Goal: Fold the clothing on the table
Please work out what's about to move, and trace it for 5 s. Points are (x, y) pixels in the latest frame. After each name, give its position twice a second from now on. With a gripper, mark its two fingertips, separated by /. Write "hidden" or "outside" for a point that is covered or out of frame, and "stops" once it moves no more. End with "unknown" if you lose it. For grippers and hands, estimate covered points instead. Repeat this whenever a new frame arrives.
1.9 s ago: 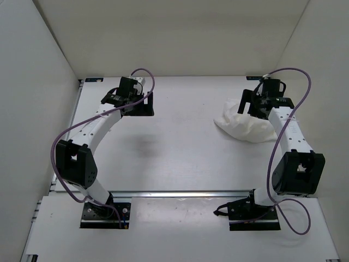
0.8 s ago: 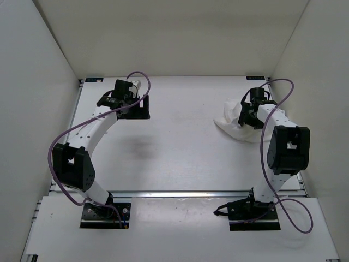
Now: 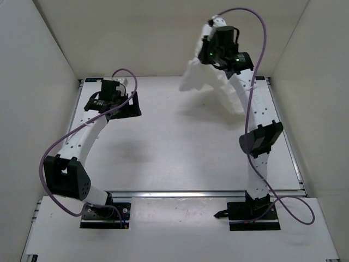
white pleated skirt: (214, 76) (189, 132) (200, 157) (201, 158) (198, 155) (184, 141) (164, 133) (163, 132) (162, 132) (162, 131) (166, 124)
robot's left gripper: (123, 114)/(141, 112) (113, 107)/(132, 103) (154, 123)/(169, 127) (184, 170)/(184, 170) (176, 158)/(176, 158) (155, 134)/(155, 134) (148, 129)/(161, 127) (137, 156)/(147, 150) (132, 167)/(143, 159) (136, 166)/(141, 162) (141, 153)/(141, 153)
robot's right gripper: (199, 57)/(199, 57) (221, 122)/(226, 122) (211, 131)/(226, 133) (229, 137)/(244, 140) (226, 144)/(240, 147) (225, 134)/(240, 136) (208, 142)/(222, 142) (190, 153)/(202, 152) (191, 157)/(195, 156) (193, 153)/(193, 153) (200, 147)/(200, 147)

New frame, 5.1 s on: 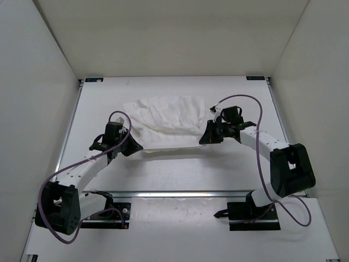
white pleated skirt: (166, 123) (167, 127) (173, 73) (178, 128) (177, 123) (181, 100) (184, 78) (184, 81) (182, 88) (181, 95) (177, 139)
robot's left gripper: (141, 148)/(141, 148) (143, 153)/(143, 153) (149, 59)/(149, 59) (148, 146)/(148, 146) (144, 137)/(144, 137) (151, 107)/(151, 107) (151, 55)/(151, 55) (144, 85)/(144, 85) (149, 74)/(149, 74) (145, 85)/(145, 85) (143, 119)/(143, 119)
robot's right gripper: (201, 143)/(201, 143) (202, 149)/(202, 149) (210, 62)/(210, 62) (209, 147)/(209, 147) (207, 130)/(207, 130) (207, 103)/(207, 103) (217, 60)/(217, 60) (213, 93)/(213, 93) (216, 78)/(216, 78) (218, 92)/(218, 92) (212, 125)/(212, 125)

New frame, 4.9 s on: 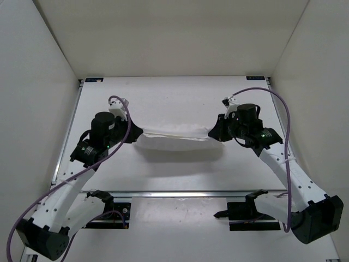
white pleated skirt: (178, 138) (176, 145) (174, 126) (172, 64) (175, 132) (172, 137) stops
robot's left gripper: (143, 127)/(143, 127) (146, 139)/(146, 139) (144, 112)/(144, 112) (142, 59)/(142, 59) (143, 135)/(143, 135) (142, 141)/(142, 141) (125, 129)/(139, 126) (152, 137)/(152, 137) (150, 135)/(150, 135) (145, 136)/(145, 136) (151, 127)/(151, 127)
robot's right gripper: (211, 134)/(211, 134) (207, 138)/(207, 138) (208, 108)/(208, 108) (216, 68)/(216, 68) (207, 140)/(207, 140) (201, 132)/(201, 132) (205, 110)/(218, 110) (215, 133)/(215, 133) (186, 125)/(186, 125) (196, 117)/(196, 117) (206, 120)/(216, 121)

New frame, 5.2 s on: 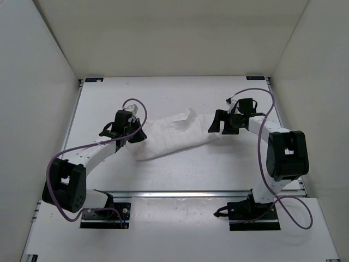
white pleated skirt: (171, 135) (171, 135) (170, 133) (171, 131) (169, 129) (168, 128) (167, 131) (166, 130) (160, 130) (158, 132) (160, 134)
robot's left gripper: (146, 136)/(146, 136) (140, 150)/(140, 150) (142, 151)/(142, 151) (147, 149)/(147, 149) (159, 146)/(159, 146) (164, 147)/(164, 147) (159, 145)/(159, 145) (152, 141)/(152, 141) (150, 147)/(150, 147) (144, 147)/(144, 147) (154, 125)/(155, 125)
robot's right gripper: (209, 131)/(220, 133) (204, 134)/(216, 135) (199, 131)/(209, 130) (204, 128)/(205, 128) (184, 117)/(184, 117) (165, 133)/(165, 133) (166, 137)/(176, 133) (182, 115)/(184, 115) (164, 124)/(166, 123) (161, 139)/(162, 138) (163, 129)/(163, 129)

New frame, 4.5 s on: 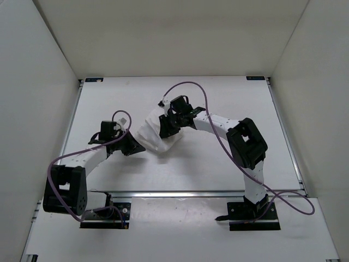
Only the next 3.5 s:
white pleated skirt: (158, 132) (160, 134) (162, 137) stops
robot's left gripper: (145, 149)/(145, 149) (154, 126)/(154, 125) (158, 130)/(158, 130) (156, 120)/(156, 120) (169, 136)/(169, 136) (155, 162)/(156, 162) (145, 133)/(151, 129) (126, 132)/(142, 130)
robot's right gripper: (160, 138)/(162, 137) (163, 131)/(163, 131) (164, 124)/(164, 124) (166, 135)/(168, 134) (169, 125)/(169, 125) (170, 134)/(170, 134) (173, 109)/(182, 110) (206, 119)/(221, 117)

